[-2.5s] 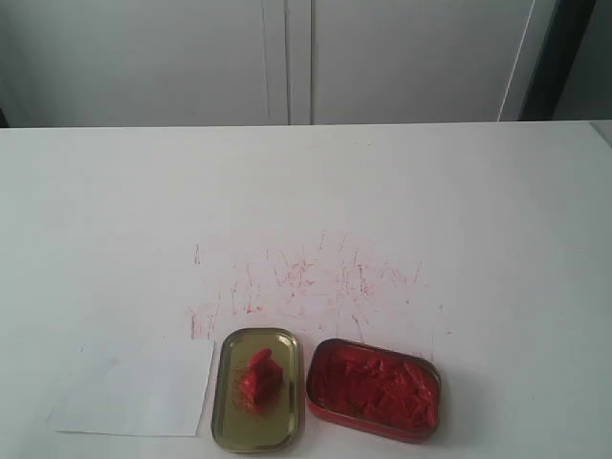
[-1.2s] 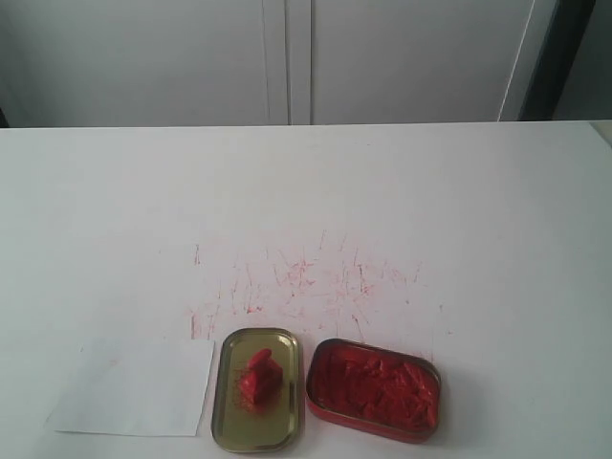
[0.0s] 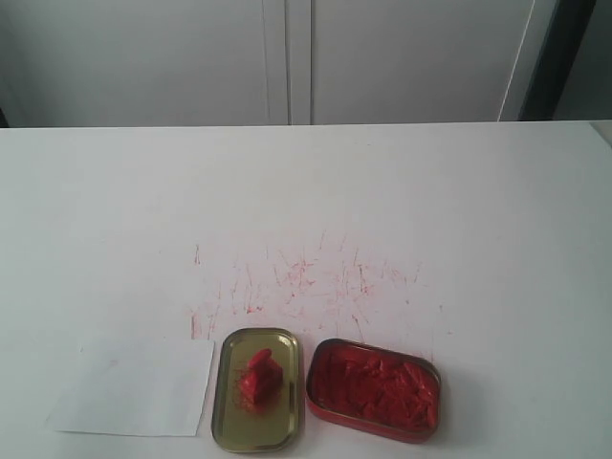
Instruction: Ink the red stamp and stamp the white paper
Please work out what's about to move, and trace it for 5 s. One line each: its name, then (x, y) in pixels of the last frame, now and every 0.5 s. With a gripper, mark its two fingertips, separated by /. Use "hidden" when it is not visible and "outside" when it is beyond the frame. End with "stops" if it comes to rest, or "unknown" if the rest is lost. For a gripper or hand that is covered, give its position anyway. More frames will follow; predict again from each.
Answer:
robot's left gripper: outside outside outside outside outside (136, 311)/(139, 312) (240, 319)/(243, 321) (256, 334)/(259, 336) (243, 327)/(278, 352) (243, 335)/(280, 363) (246, 336)/(282, 363)

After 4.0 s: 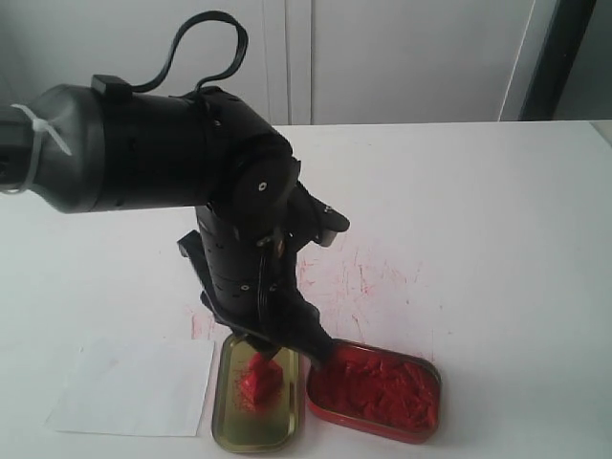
red stamp: (260, 379) (260, 379) (260, 379) (258, 371) (255, 364) (261, 360) (301, 371) (340, 382) (372, 389) stops
robot's left gripper: (243, 327)/(278, 352) (243, 335)/(280, 363) (246, 336)/(282, 363) (244, 355)/(276, 380) (253, 362)/(267, 372) (257, 337)/(271, 348) (317, 289)/(331, 301) (386, 356)/(399, 372) (387, 383)/(399, 400) (384, 379)/(395, 395) (382, 385)/(393, 401)

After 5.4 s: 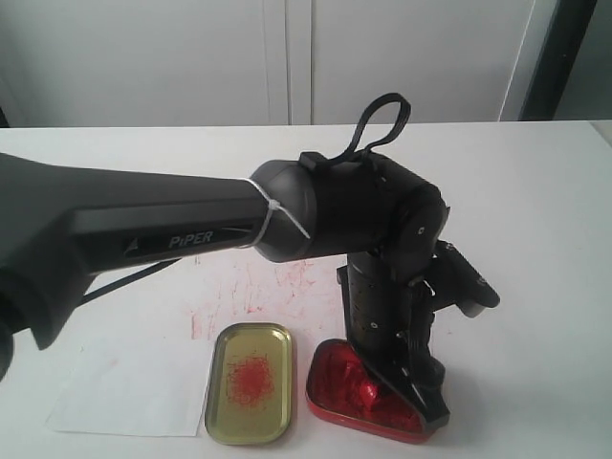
red stamp: (371, 387) (367, 387) (368, 386) (374, 392) (379, 392) (380, 391) (387, 391) (388, 390) (387, 391) (376, 362) (354, 327)
red ink tin: (374, 390) (368, 390) (368, 389) (376, 398) (380, 397) (381, 396) (390, 396) stops
robot's left gripper: (384, 381)/(395, 397) (382, 375)/(393, 391) (381, 375)/(392, 391) (389, 383)/(400, 399) (392, 381)/(404, 396) (393, 381)/(404, 396) (401, 380)/(413, 394) (399, 377)/(411, 389) (403, 378)/(415, 390) (381, 337)/(393, 350) (355, 315)/(368, 328)

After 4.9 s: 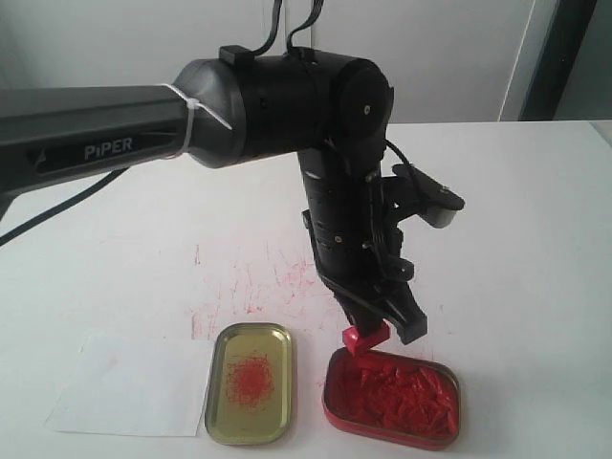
red stamp: (365, 333) (309, 302) (211, 315) (124, 362) (120, 381) (113, 378) (123, 376) (130, 377) (133, 380) stops
robot's left gripper: (366, 319)/(378, 332) (310, 289)/(322, 300) (213, 297)/(226, 307) (125, 340)/(139, 350) (115, 363)/(129, 371) (114, 359)/(129, 366) (111, 363)/(126, 369) (124, 359)/(138, 365) (128, 378)/(142, 384) stops

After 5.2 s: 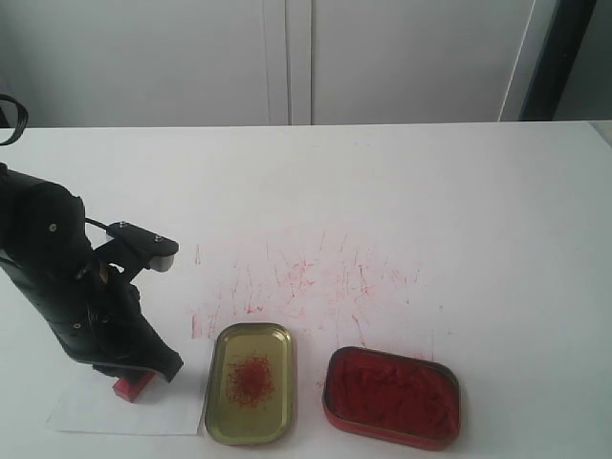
red stamp: (134, 382) (132, 382) (132, 382) (131, 383) (127, 388) (127, 392) (131, 392) (135, 380) (134, 373) (134, 349) (176, 308)
robot's left gripper: (127, 381)/(141, 387) (127, 381)/(141, 388) (126, 381)/(140, 388) (127, 379)/(140, 387) (122, 378)/(135, 386) (129, 382)/(142, 390) (131, 380)/(143, 389) (133, 364)/(146, 373) (133, 357)/(146, 365) (132, 334)/(145, 343) (185, 271)/(198, 277)

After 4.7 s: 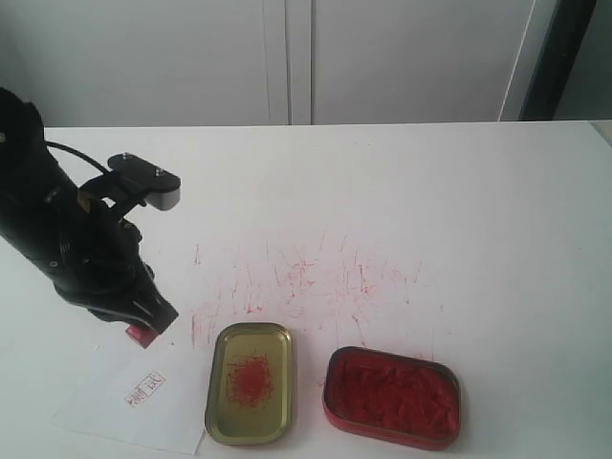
red stamp: (143, 330) (193, 297) (243, 263) (202, 269) (201, 278) (205, 281) (208, 285) (207, 289) (198, 288) (193, 287) (193, 287)
robot's left gripper: (139, 316)/(152, 324) (203, 259)/(216, 265) (239, 255)/(251, 257) (195, 264)/(203, 263) (192, 276)/(200, 275) (200, 280)/(207, 278) (202, 279)/(210, 276) (202, 287)/(211, 284) (199, 286)/(215, 280) (163, 252)/(176, 246) (168, 256)/(170, 255)

